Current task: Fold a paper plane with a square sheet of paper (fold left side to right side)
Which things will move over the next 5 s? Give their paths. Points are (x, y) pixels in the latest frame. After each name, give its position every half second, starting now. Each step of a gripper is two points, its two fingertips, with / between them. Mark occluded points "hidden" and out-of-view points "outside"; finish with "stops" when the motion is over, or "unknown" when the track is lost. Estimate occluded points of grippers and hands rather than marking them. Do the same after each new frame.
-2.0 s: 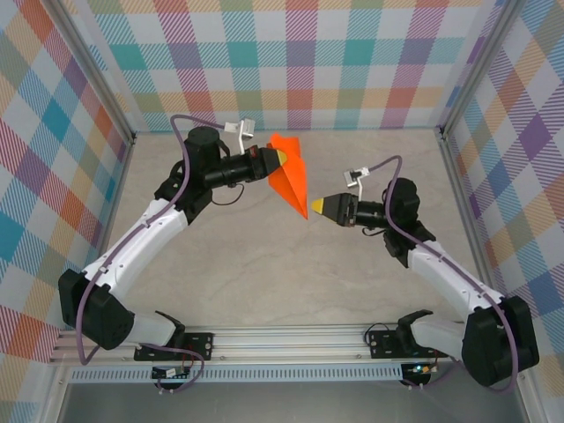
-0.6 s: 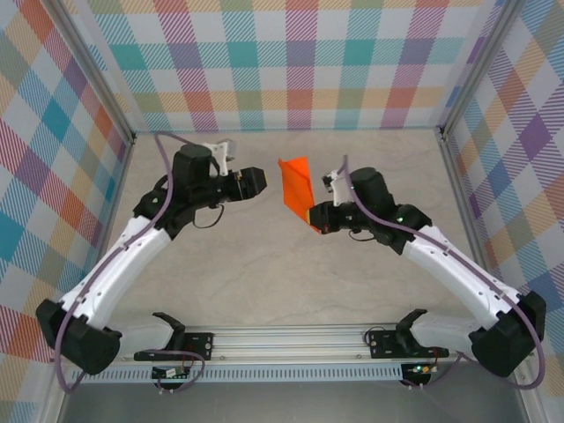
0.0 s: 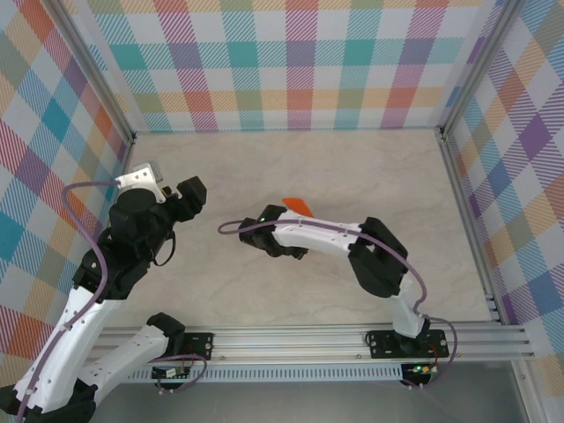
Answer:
orange folded paper: (301, 224) (304, 238) (306, 242) (305, 242) (306, 242) (305, 244) (303, 246) (305, 248) (305, 252) stops
robot's left gripper: (171, 188)/(197, 179) (170, 189)/(197, 179) (180, 198)/(208, 185) (249, 218)/(266, 208) (286, 234)/(297, 228) (297, 229)/(297, 229) (294, 228)/(294, 228) (296, 230)/(296, 230) (294, 233)/(297, 232) (271, 221)/(288, 224) (291, 264)/(308, 279)
robot's right gripper: (315, 233)/(315, 233) (312, 254)/(313, 247) (300, 278)/(320, 251) (313, 236)/(342, 230) (321, 228)/(343, 231) (323, 225)/(339, 231) (313, 220)/(322, 226) (309, 225)/(315, 229) (311, 229)/(312, 229) (313, 233)/(313, 233) (310, 229)/(310, 229)

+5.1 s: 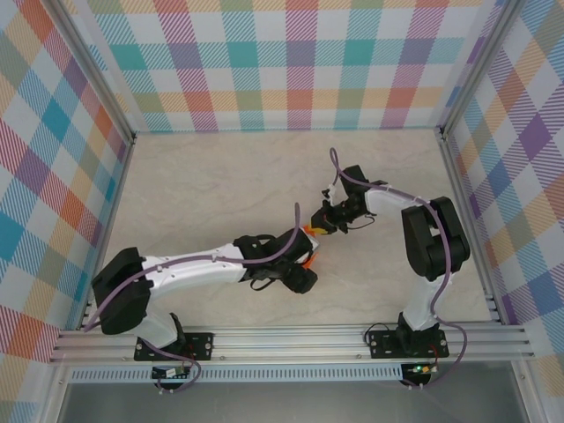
orange folded paper: (302, 255) (301, 258) (301, 259) (301, 260) (302, 260) (302, 260) (301, 258) (297, 252) (294, 248) (291, 245) (290, 244)
robot's left gripper: (291, 264)/(309, 280) (295, 266)/(309, 278) (295, 270)/(305, 278) (298, 277)/(305, 283) (297, 280)/(301, 283) (296, 282)/(299, 284) (296, 281)/(296, 281) (295, 277)/(295, 277) (296, 272)/(296, 272) (294, 267)/(294, 267) (296, 266)/(296, 266)
robot's right gripper: (310, 230)/(310, 230) (309, 235)/(309, 235) (310, 237)/(310, 237) (310, 238)/(310, 238) (311, 238)/(311, 238) (312, 238)/(312, 238) (316, 225)/(327, 231) (330, 238)/(343, 244) (310, 251)/(321, 255) (299, 251)/(308, 255) (294, 247)/(304, 251)

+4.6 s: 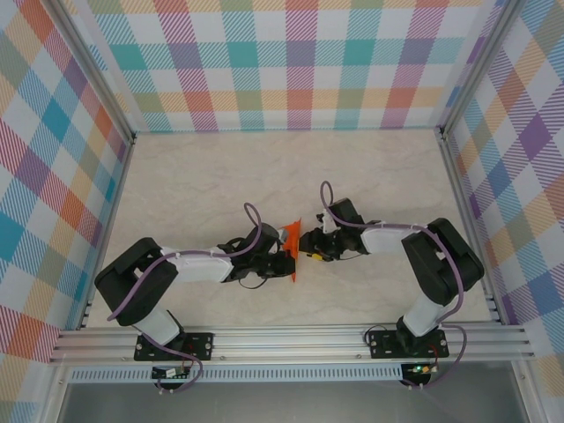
robot's left gripper: (294, 267)/(294, 267) (296, 266)/(296, 266) (295, 269)/(296, 268) (290, 268)/(299, 266) (267, 246)/(276, 241) (279, 246)/(284, 242) (283, 243)/(288, 239) (285, 244)/(288, 241) (287, 242)/(287, 242) stops

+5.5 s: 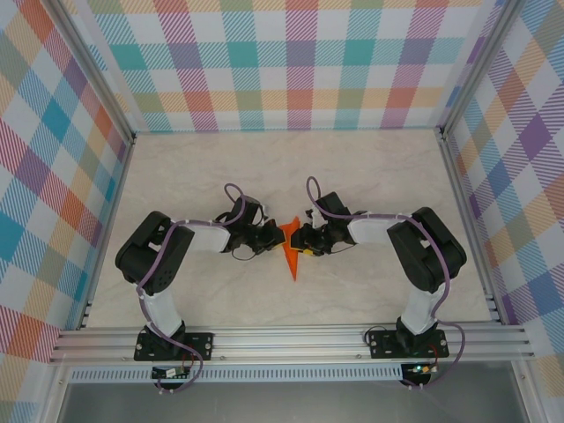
robot's left gripper: (285, 240)/(285, 240) (284, 242)/(284, 242) (285, 240)/(285, 240) (284, 240)/(284, 240) (284, 240)/(284, 240) (285, 239)/(285, 239) (285, 239)/(285, 239) (285, 239)/(285, 239) (276, 233)/(282, 229) (277, 242)/(280, 240) (297, 258)/(299, 258)
robot's right gripper: (290, 247)/(299, 251) (290, 248)/(299, 251) (290, 248)/(299, 251) (293, 238)/(298, 241) (289, 234)/(292, 236) (291, 237)/(295, 239) stops

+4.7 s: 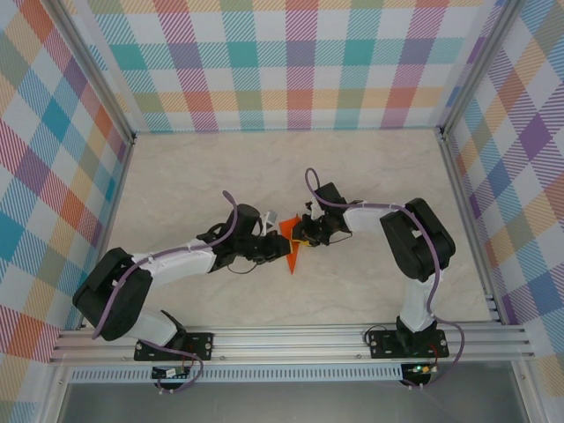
robot's left gripper: (290, 251)/(292, 250) (299, 259)/(300, 259) (300, 259)/(301, 259) (296, 264)/(297, 264) (296, 268)/(296, 267) (296, 274)/(297, 274) (292, 286)/(292, 286) (298, 265)/(298, 265) (296, 273)/(296, 273) stops
robot's right gripper: (293, 240)/(297, 242) (293, 240)/(297, 242) (292, 240)/(297, 242) (292, 240)/(297, 242) (293, 241)/(297, 242) (292, 243)/(297, 245) (292, 243)/(297, 245) (292, 243)/(297, 245) (292, 242)/(297, 244) (299, 240)/(299, 240) (292, 255)/(292, 255)

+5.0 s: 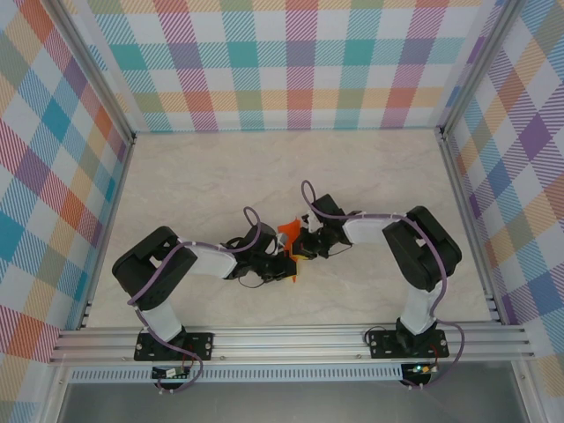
robot's left gripper: (297, 274)/(297, 274) (297, 274)/(297, 274) (297, 274)/(297, 274) (297, 273)/(297, 273) (296, 273)/(296, 273) (296, 273)/(296, 273) (292, 284)/(292, 284) (285, 275)/(285, 275) (232, 246)/(247, 244) (221, 242)/(238, 239) (219, 242)/(236, 238)
robot's right gripper: (292, 254)/(292, 255) (292, 241)/(292, 242) (292, 240)/(293, 240) (296, 227)/(296, 227) (297, 217)/(298, 218) (297, 217)/(298, 217) (297, 217)/(297, 217) (296, 198)/(309, 201) (293, 216)/(314, 221) (300, 239)/(305, 240) (303, 235)/(303, 235)

